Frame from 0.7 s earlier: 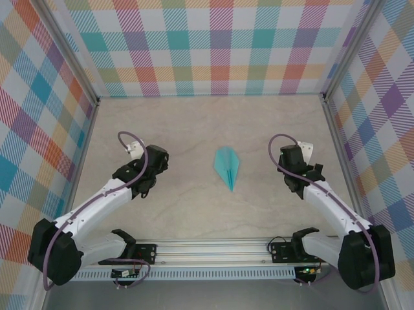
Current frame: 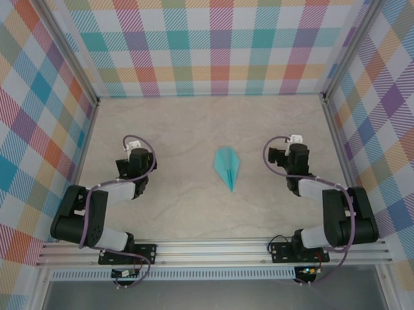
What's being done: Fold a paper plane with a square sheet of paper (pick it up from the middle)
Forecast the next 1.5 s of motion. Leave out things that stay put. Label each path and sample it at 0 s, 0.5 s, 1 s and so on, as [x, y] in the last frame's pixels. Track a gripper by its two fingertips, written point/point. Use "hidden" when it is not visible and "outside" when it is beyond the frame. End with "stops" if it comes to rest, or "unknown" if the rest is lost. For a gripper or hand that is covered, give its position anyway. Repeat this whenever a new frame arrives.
robot's left gripper: [124, 160]/[147, 155] [130, 157]/[151, 155] [134, 155]/[155, 154] [134, 155]/[155, 154]

